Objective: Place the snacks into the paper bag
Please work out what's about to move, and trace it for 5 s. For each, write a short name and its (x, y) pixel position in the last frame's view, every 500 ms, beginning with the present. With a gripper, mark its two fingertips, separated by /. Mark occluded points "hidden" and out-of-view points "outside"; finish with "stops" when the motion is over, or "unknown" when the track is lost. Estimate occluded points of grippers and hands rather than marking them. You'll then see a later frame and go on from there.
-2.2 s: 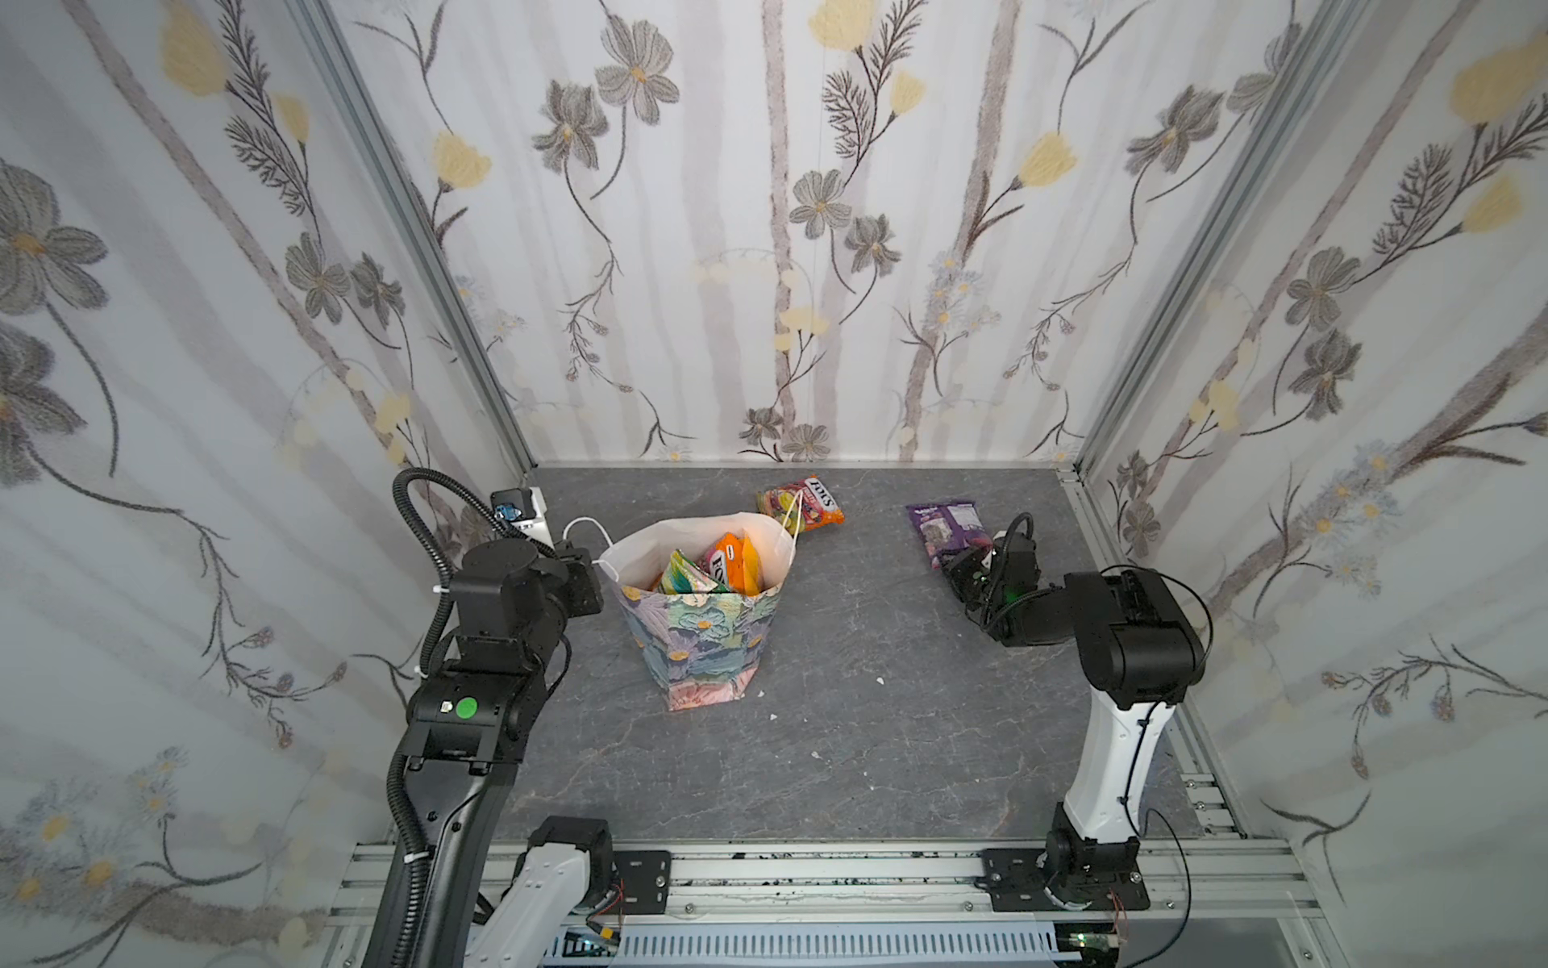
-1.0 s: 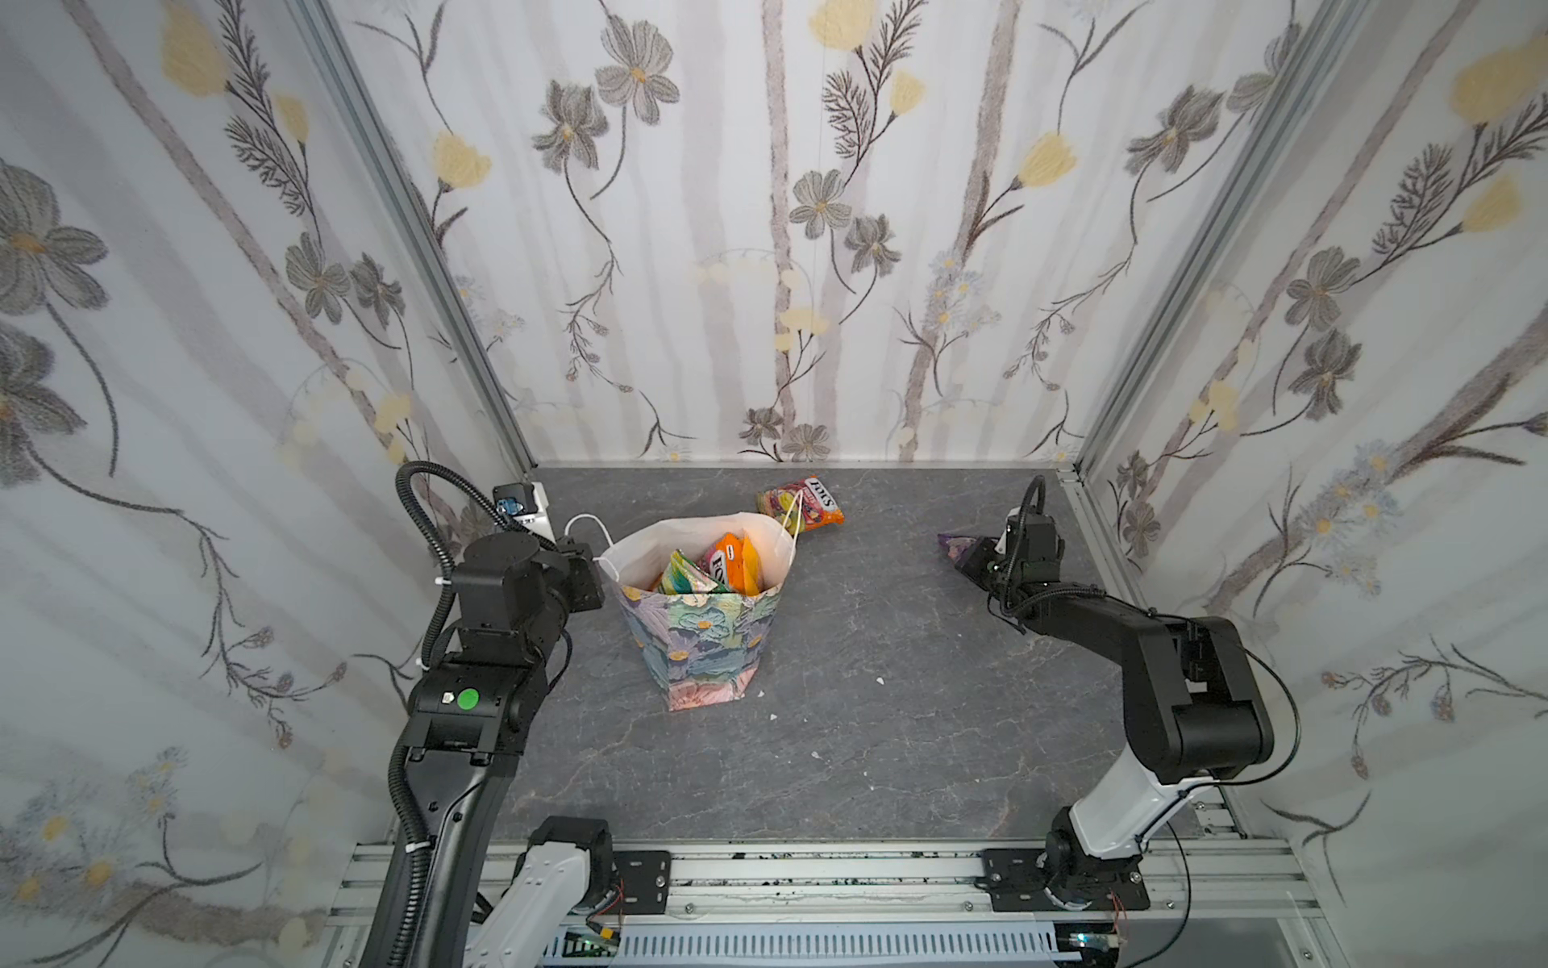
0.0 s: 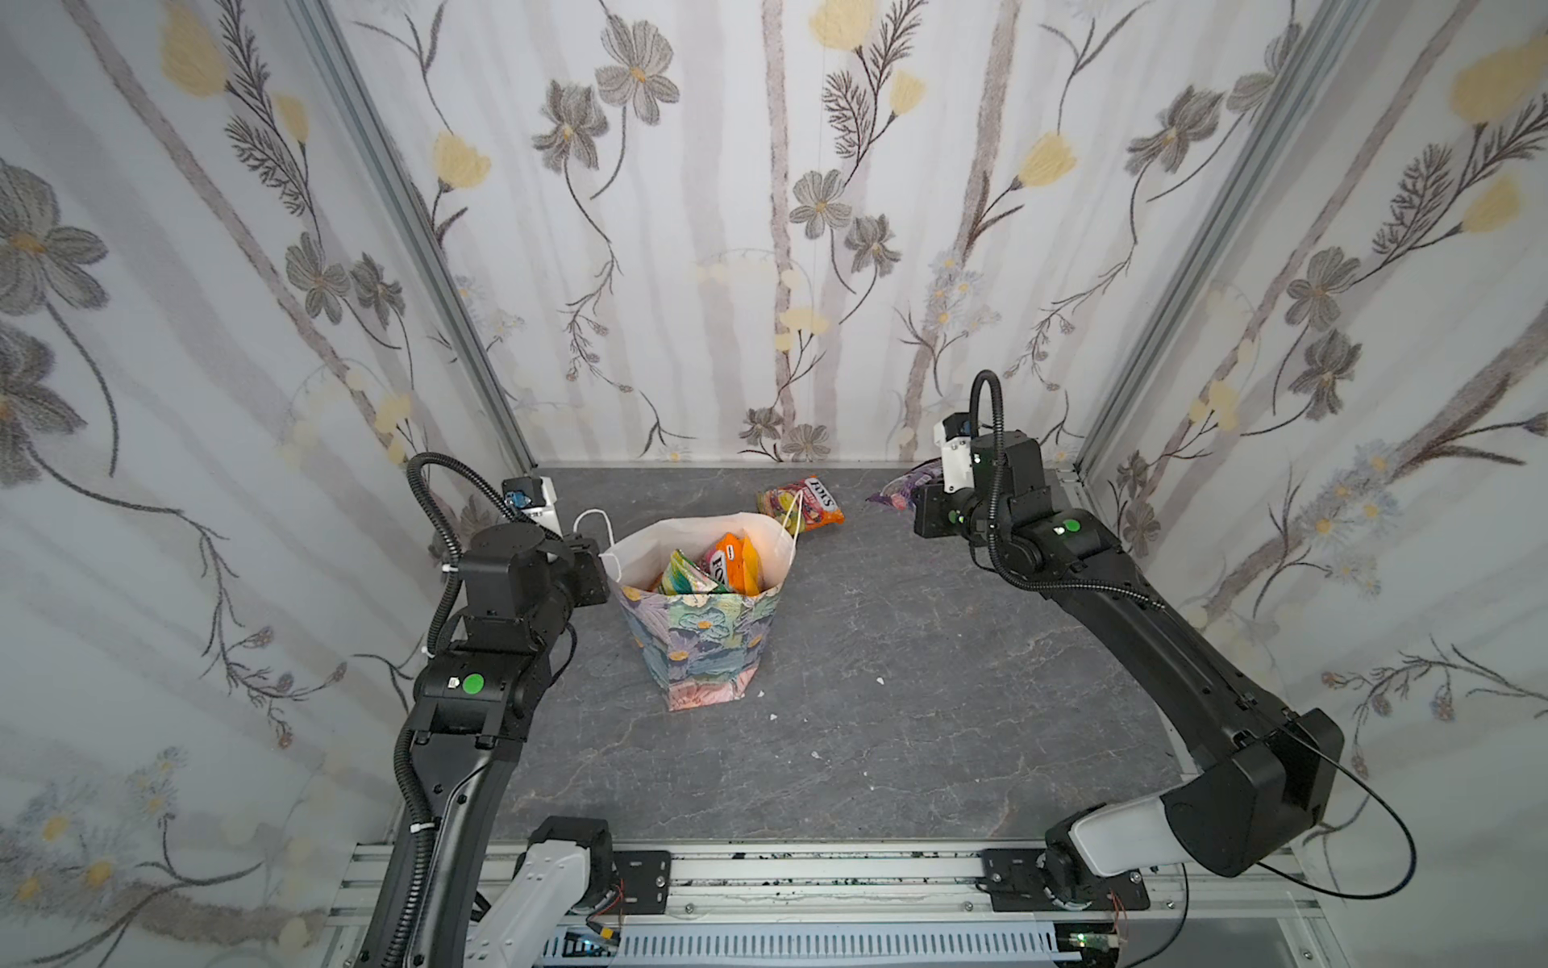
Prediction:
purple snack packet: (917, 491) (882, 459) (808, 436) (754, 502) hidden (728, 576) hidden (721, 574) stops
robot's right gripper: (913, 493)/(916, 493) (886, 449)/(889, 448) (813, 423)/(815, 422) (747, 507)/(750, 505) (756, 548)/(758, 546) (755, 578)/(757, 576) (739, 583)/(741, 581) (710, 555)/(721, 544) (678, 539)/(704, 515) (733, 576)/(762, 537) (757, 572)/(779, 513)

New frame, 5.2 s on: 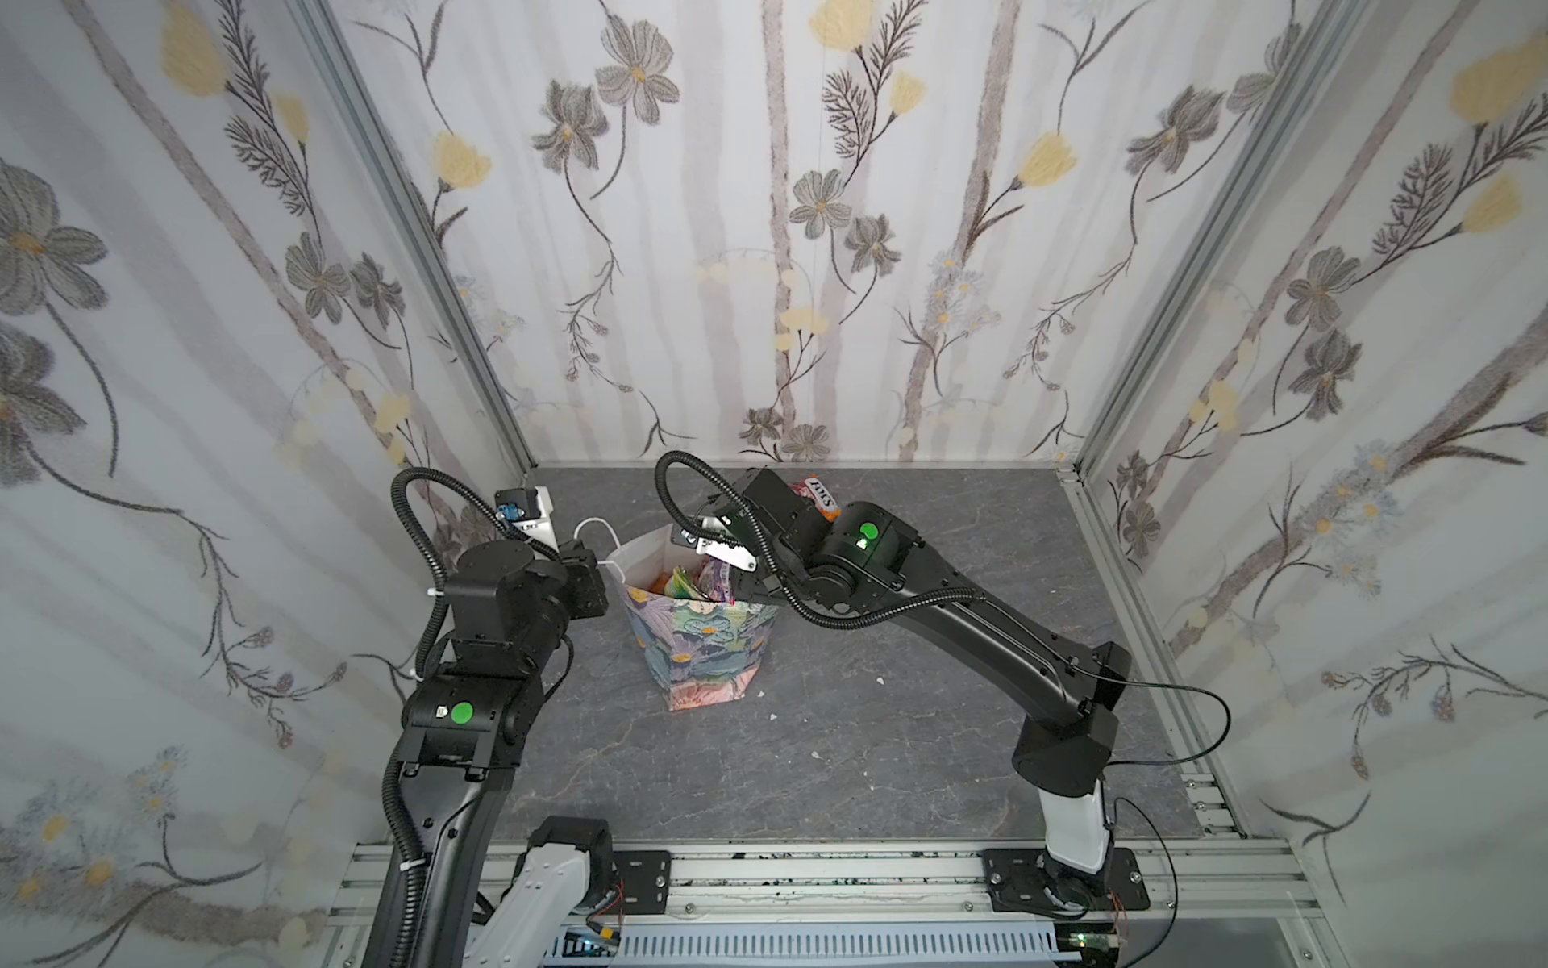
purple snack packet: (716, 578) hidden hidden (707, 578) (718, 566) hidden hidden (713, 552) hidden hidden (677, 544)
robot's left gripper: (578, 545)/(579, 545) (575, 546)/(576, 545) (575, 546)/(575, 545) (574, 546)/(574, 546) (575, 547)/(576, 547) (581, 552)/(581, 552) (581, 560)/(582, 560) (584, 556)/(585, 556) (579, 545)/(601, 542) (564, 537)/(620, 528) (571, 547)/(588, 544)
robot's right gripper: (750, 569)/(764, 507) (732, 587)/(735, 525) (719, 569)/(719, 549) (710, 519)/(710, 518) (697, 505)/(746, 472) (682, 565)/(738, 547) (698, 561)/(732, 552) (716, 541)/(718, 540) (749, 536)/(751, 535) (700, 554)/(702, 552) (665, 526)/(667, 525)

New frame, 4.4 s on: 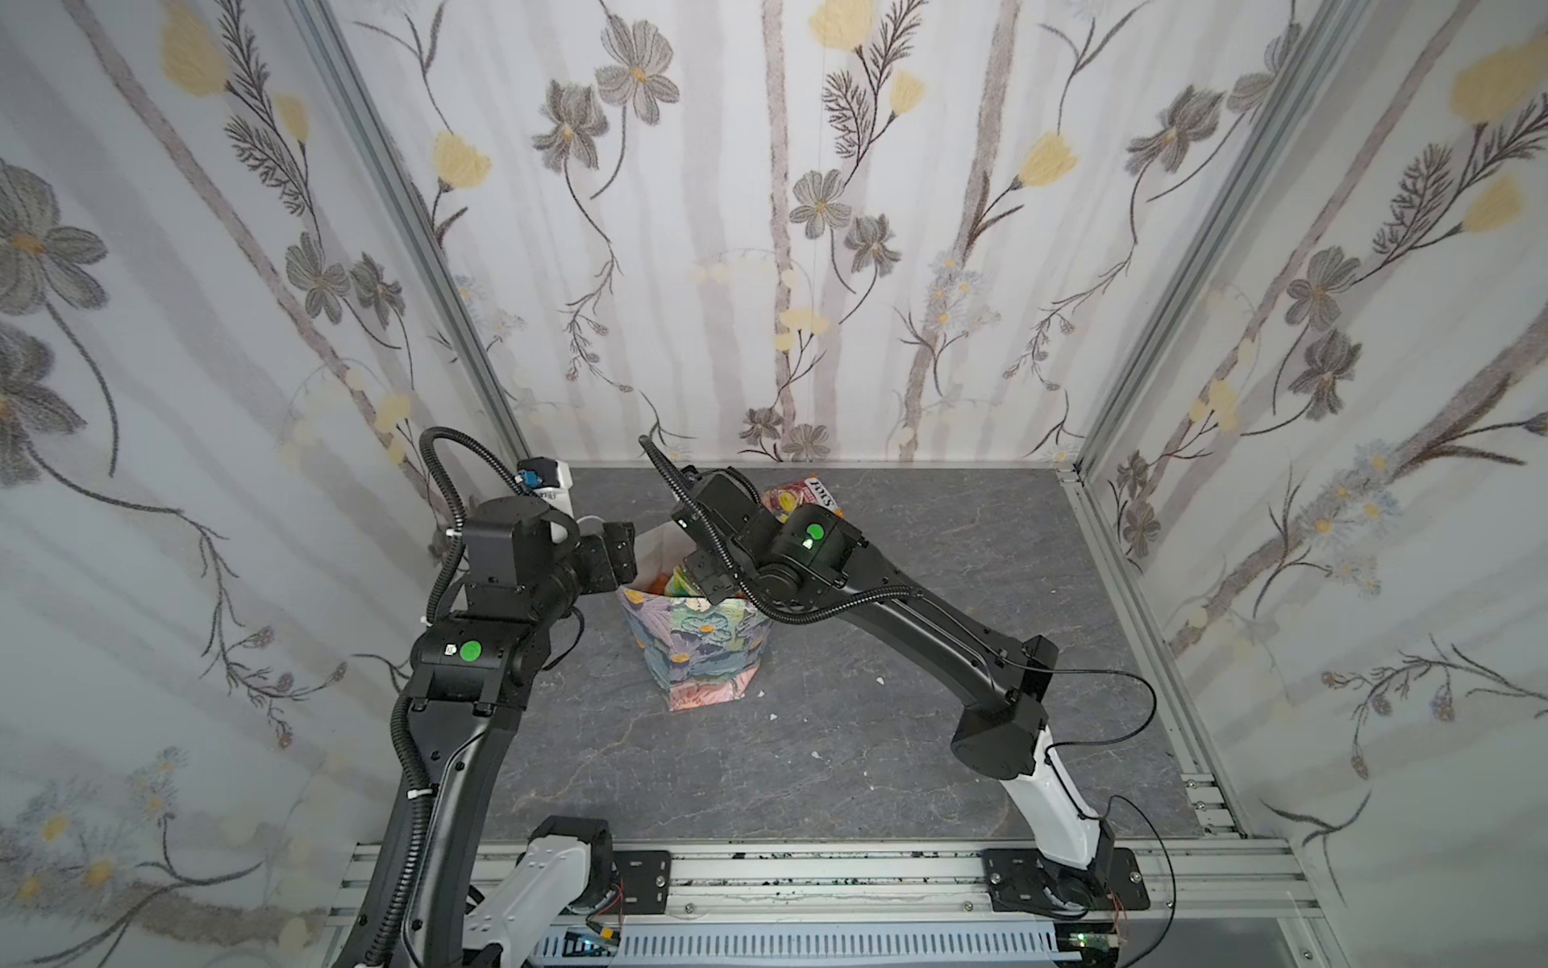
purple snack packet: hidden (677, 544) (687, 552) (703, 561) stops
robot's left gripper: (570, 535)/(628, 528) (554, 545)/(588, 538) (575, 542)/(576, 541) (557, 545)/(558, 544) (558, 546)/(559, 546) (557, 549)/(558, 548) (556, 549)/(557, 549) (555, 553)/(556, 552) (556, 546)/(557, 545) (535, 537)/(576, 526) (545, 544)/(595, 531)
robot's right gripper: (714, 551)/(715, 550) (668, 535)/(669, 534) (674, 530)/(675, 529) (703, 539)/(738, 518) (673, 537)/(698, 516) (697, 532)/(706, 525) (700, 557)/(706, 551) (680, 485)/(701, 468) (824, 463)/(858, 454) (855, 490)/(884, 488) (842, 503)/(868, 504)

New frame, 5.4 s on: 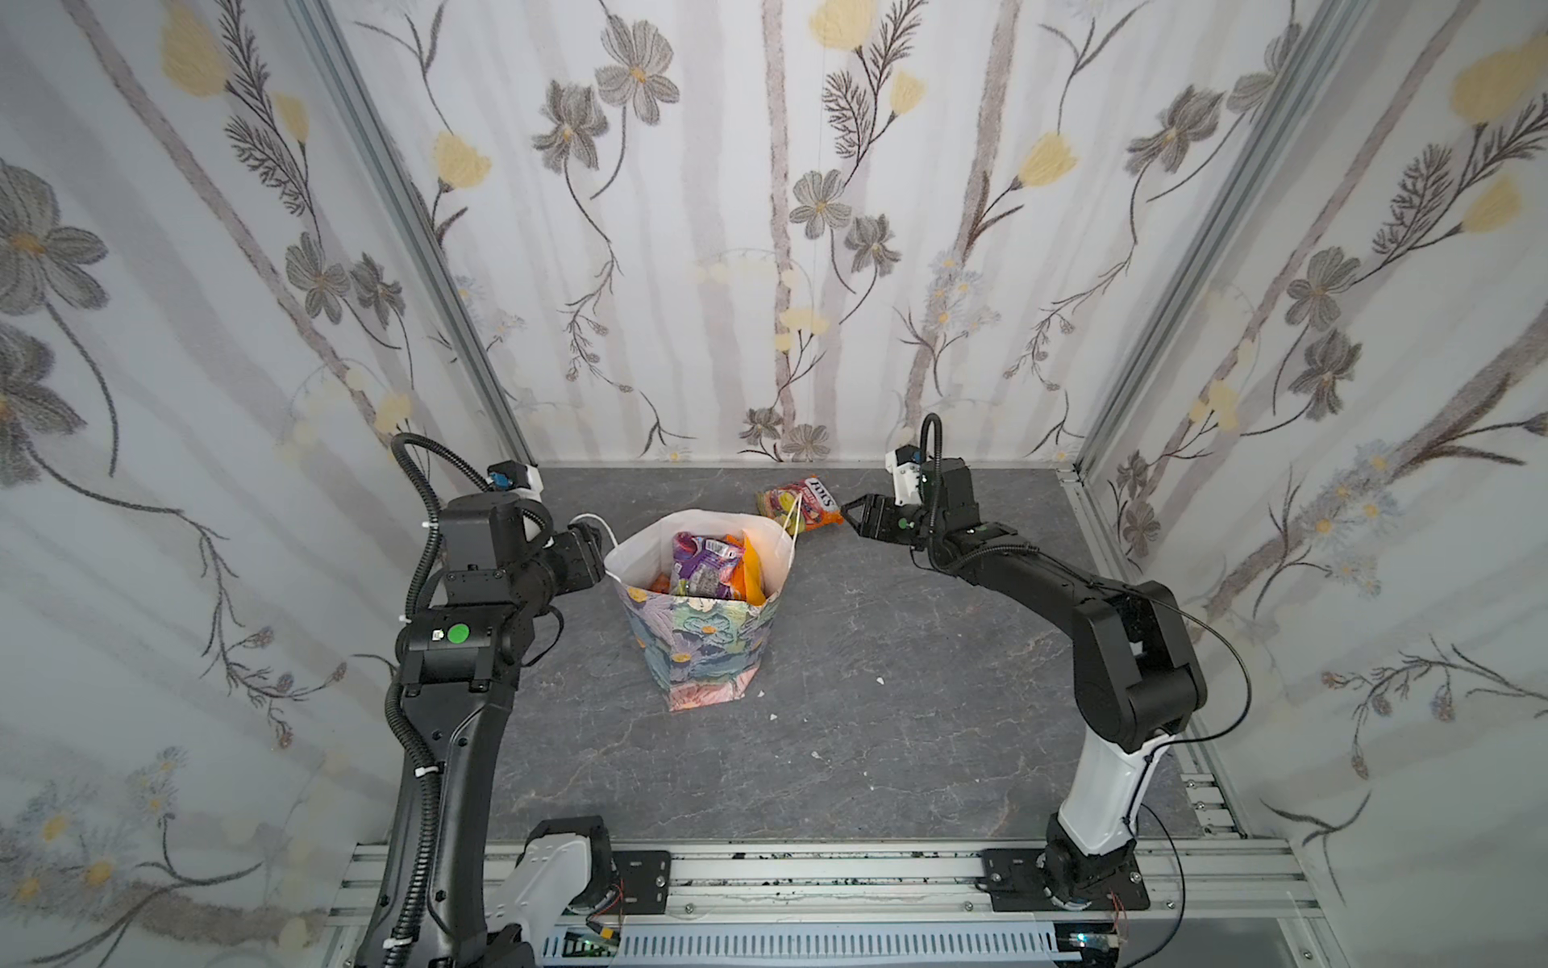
orange snack packet: (801, 506) (801, 506) (801, 506) (801, 506) (800, 506) (799, 505) (803, 503) (805, 493) (803, 452) (801, 411) (790, 415)
robot's right gripper: (841, 511)/(865, 515) (831, 514)/(854, 522) (831, 507)/(853, 516) (827, 505)/(848, 515) (822, 502)/(841, 512) (816, 507)/(827, 513) (822, 510)/(825, 512) (828, 482)/(829, 482) (825, 428)/(825, 428) (815, 385)/(815, 385) (766, 430)/(767, 430)

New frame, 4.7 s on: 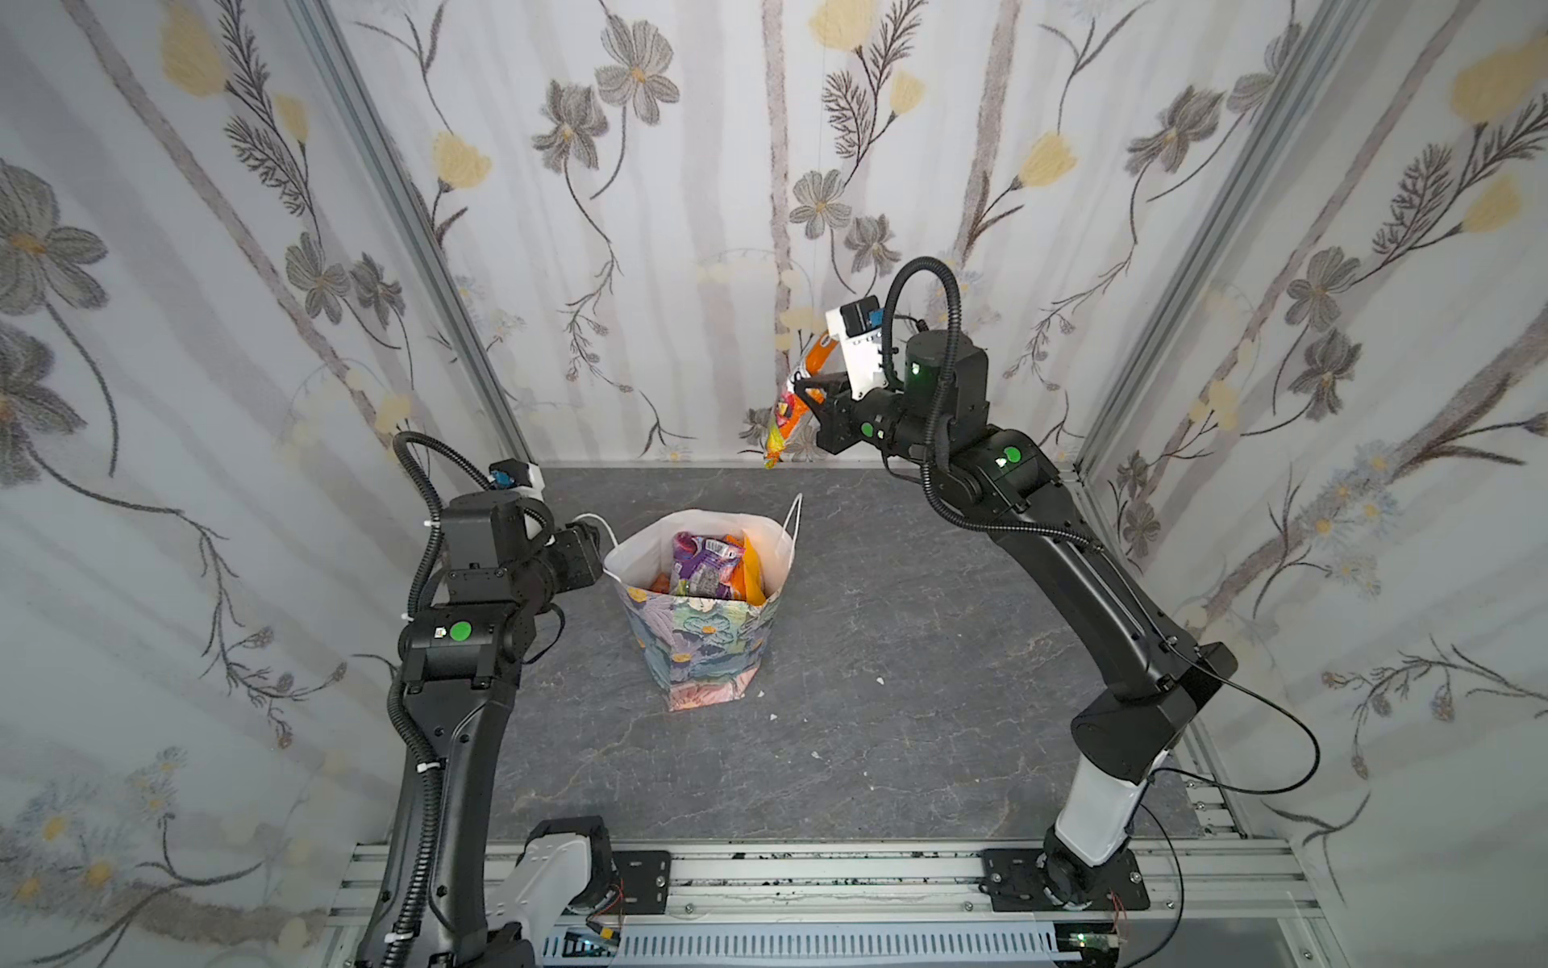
orange snack packet: (801, 394) (782, 428) (764, 462) (749, 490) (746, 501) (743, 523) hidden hidden (707, 560) (700, 562) (692, 564)
robot's right gripper: (799, 385)/(799, 384) (752, 457)/(753, 456) (757, 489)/(757, 489) (754, 506)/(754, 505) (759, 487)/(759, 486) (756, 489)/(756, 488) (709, 522)/(716, 513) (638, 563)/(660, 530) (698, 532)/(705, 524) (715, 558)/(716, 557) (689, 577)/(690, 575)

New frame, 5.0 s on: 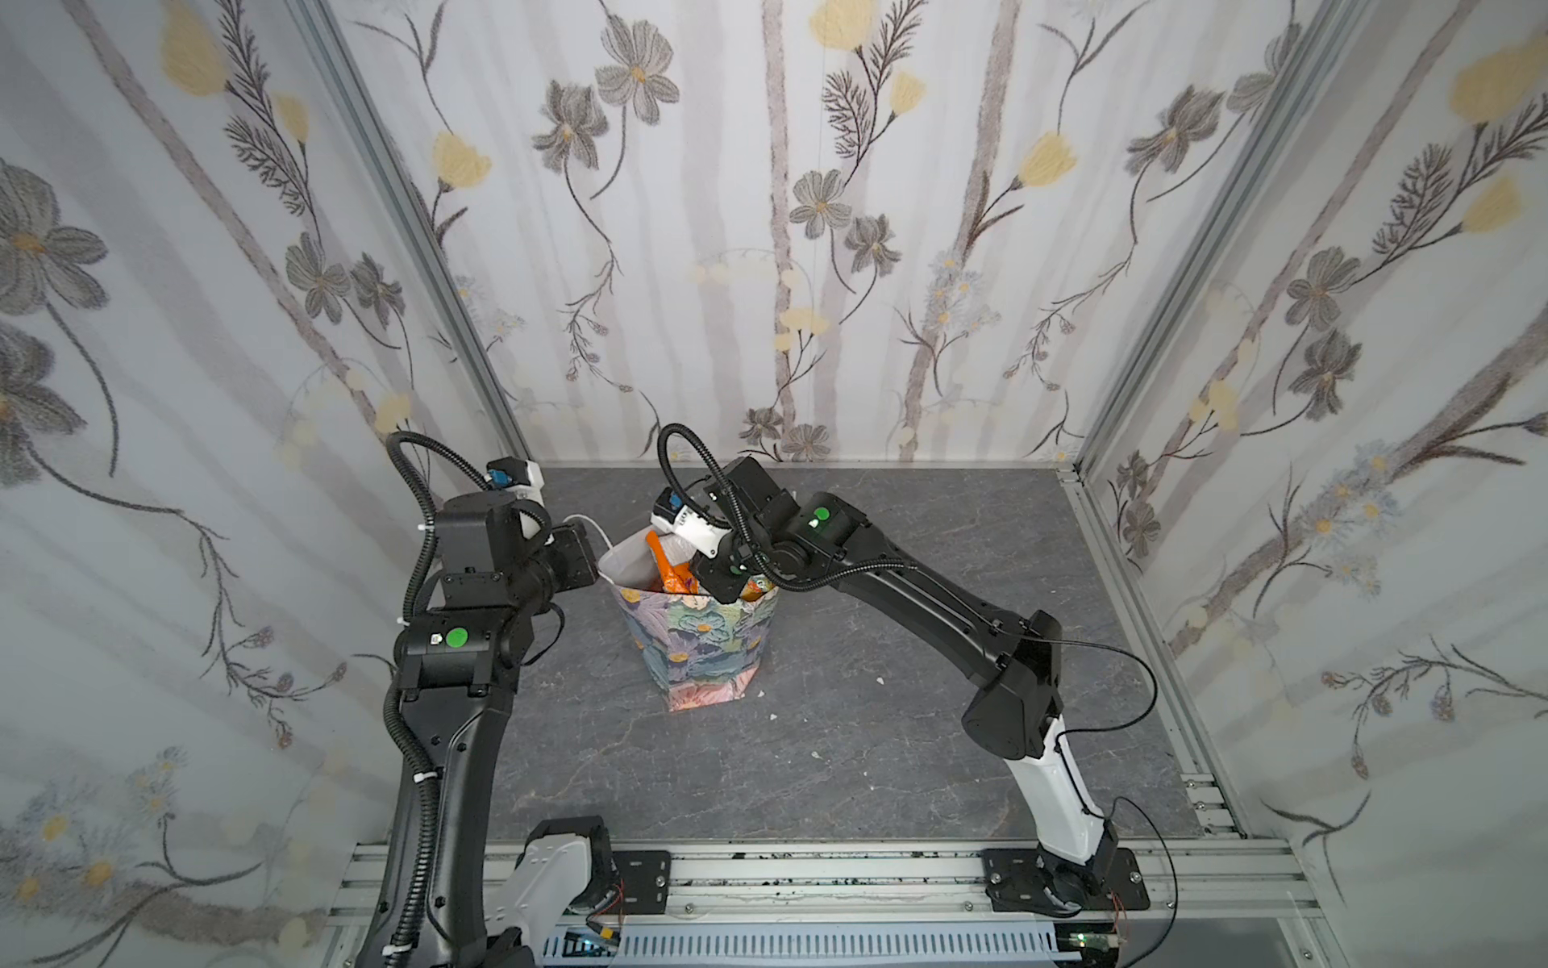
orange snack packet: (692, 564) (697, 565) (702, 566) (704, 566) (704, 566) (699, 566) (721, 560) (770, 548) (807, 545) (817, 550) (824, 554)
floral paper bag: (694, 612) (695, 610) (696, 608) (697, 607) (697, 607) (694, 607) (725, 600) (778, 590) (812, 589) (821, 591) (826, 595)
robot's left gripper: (577, 533)/(578, 533) (573, 532)/(574, 532) (573, 532)/(574, 532) (552, 537)/(589, 528) (550, 537)/(592, 527) (559, 536)/(591, 528) (594, 525)/(595, 525) (635, 487)/(641, 486) (619, 495)/(670, 488) (671, 493)/(720, 494) (725, 482)/(726, 482)
robot's right gripper: (691, 573)/(692, 572) (666, 596)/(671, 587) (727, 484)/(762, 455) (775, 526)/(817, 505) (770, 505)/(796, 494) (777, 490)/(778, 489) (795, 478)/(795, 477) (848, 459)/(849, 459) (881, 470)/(881, 470) (889, 480)/(890, 480) (900, 487)/(900, 487)

